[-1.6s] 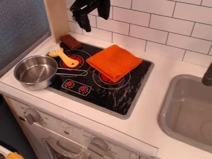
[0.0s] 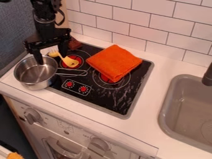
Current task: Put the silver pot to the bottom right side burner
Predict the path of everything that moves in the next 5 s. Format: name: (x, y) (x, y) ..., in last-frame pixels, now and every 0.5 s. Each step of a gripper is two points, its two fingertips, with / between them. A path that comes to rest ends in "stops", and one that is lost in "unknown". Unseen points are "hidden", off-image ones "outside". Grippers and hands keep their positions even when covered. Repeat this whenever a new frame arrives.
silver pot with wire handle: (38, 72) (38, 72) (38, 72) (35, 74) (33, 74) (43, 73) (62, 74) (88, 89) (111, 98) (117, 98) (119, 97)
black robot gripper: (41, 64)/(63, 57) (43, 69)/(64, 63) (45, 75)/(64, 68) (50, 73)/(57, 69) (49, 70)/(52, 67) (60, 68)/(63, 66) (79, 70)/(84, 68) (106, 89)/(112, 87) (130, 100)/(135, 100) (135, 99)/(141, 100) (133, 96)/(144, 96)

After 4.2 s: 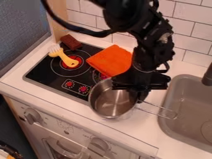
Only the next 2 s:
silver pot with wire handle: (116, 99) (118, 97) (120, 97) stops
black robot gripper: (135, 101)/(140, 102) (135, 98)/(141, 98) (131, 96)/(147, 95) (126, 91)/(151, 88) (118, 73)/(148, 67)

